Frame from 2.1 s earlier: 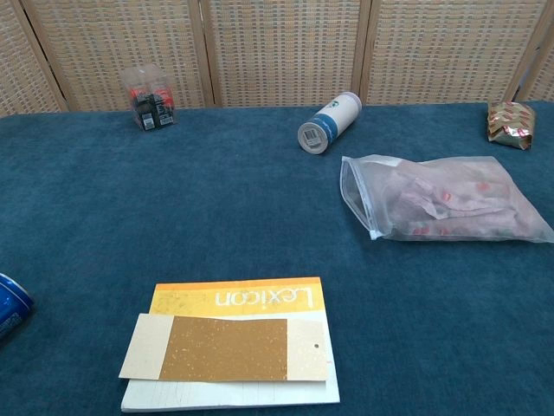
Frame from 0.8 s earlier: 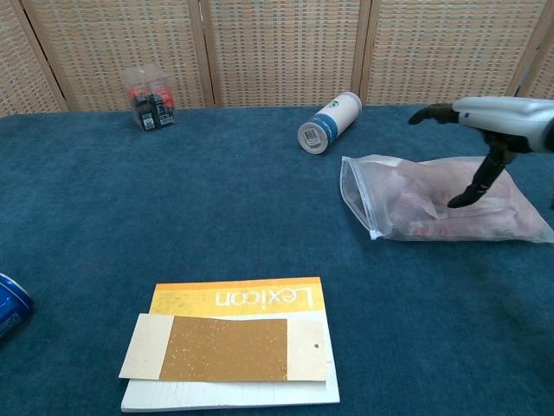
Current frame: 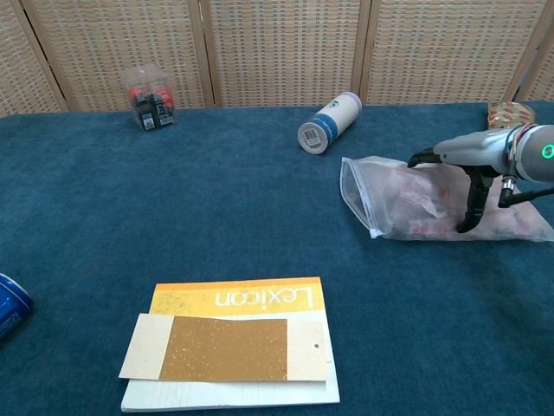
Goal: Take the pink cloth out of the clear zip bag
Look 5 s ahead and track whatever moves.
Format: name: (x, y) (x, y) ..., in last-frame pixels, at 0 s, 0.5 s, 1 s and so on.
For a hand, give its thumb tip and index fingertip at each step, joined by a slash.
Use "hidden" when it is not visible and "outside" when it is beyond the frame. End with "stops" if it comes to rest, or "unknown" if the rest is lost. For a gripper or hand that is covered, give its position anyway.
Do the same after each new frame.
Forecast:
clear zip bag: (441, 200) (444, 195) (421, 176) (337, 151) (250, 135) (226, 121) (227, 122) (228, 122) (240, 122) (245, 152) (256, 148)
pink floral cloth: (457, 204) (456, 198) (428, 180) (347, 157) (263, 143) (239, 132) (240, 133) (241, 133) (251, 133) (252, 158) (263, 158)
left hand: outside outside outside outside (30, 103)/(53, 16) (98, 124)/(128, 39) (137, 128)/(161, 51) (148, 128)/(179, 63) (164, 129)/(196, 80) (194, 151)/(221, 118) (213, 130)/(244, 95)
right hand: (458, 231)/(409, 166) (446, 215)/(414, 161) (417, 193)/(404, 149) (341, 171)/(329, 120) (256, 155)/(244, 100) (229, 143)/(219, 88) (231, 144)/(221, 88) (232, 144)/(222, 88) (242, 145)/(234, 87) (323, 155)/(284, 84) (438, 174)/(378, 105)

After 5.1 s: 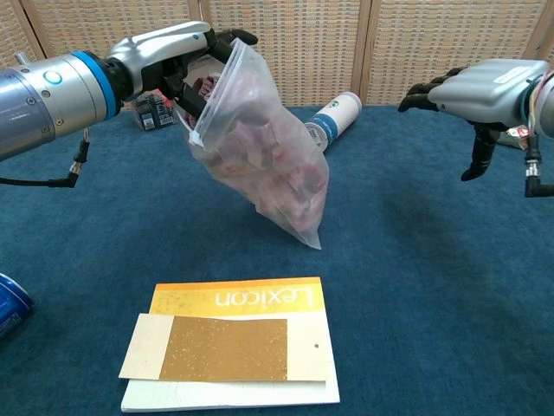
clear zip bag: (259, 145) (267, 147) (272, 160) (275, 162) (276, 163) (276, 164) (277, 161) (279, 154) (325, 148) (379, 135) (411, 129)
pink floral cloth: (266, 156) (276, 158) (281, 173) (283, 175) (284, 175) (285, 175) (285, 172) (284, 162) (248, 145) (165, 139) (95, 154)
left hand: (216, 123)/(248, 88) (226, 115)/(258, 87) (234, 129)/(263, 105) (239, 131)/(267, 109) (242, 132)/(270, 110) (244, 133)/(271, 111) (238, 135)/(264, 112) (229, 134)/(252, 110) (187, 108)/(204, 80) (91, 73)/(102, 46) (4, 52)/(12, 26)
right hand: (462, 179)/(399, 110) (493, 190)/(410, 142) (472, 216)/(397, 201) (401, 249)/(349, 254) (342, 256)/(298, 266) (324, 248)/(289, 257) (323, 241)/(300, 247) (333, 227)/(318, 233) (390, 190)/(376, 194) (446, 159)/(432, 159) (478, 151)/(449, 142)

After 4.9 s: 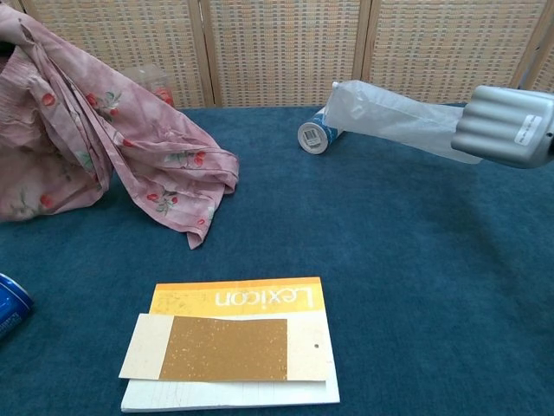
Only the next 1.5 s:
clear zip bag: (409, 122) (414, 145) stops
pink floral cloth: (91, 143) (106, 181) (106, 191) (106, 191)
right hand: (474, 148)/(458, 146) (495, 153)/(434, 132) (533, 136)/(471, 111) outside

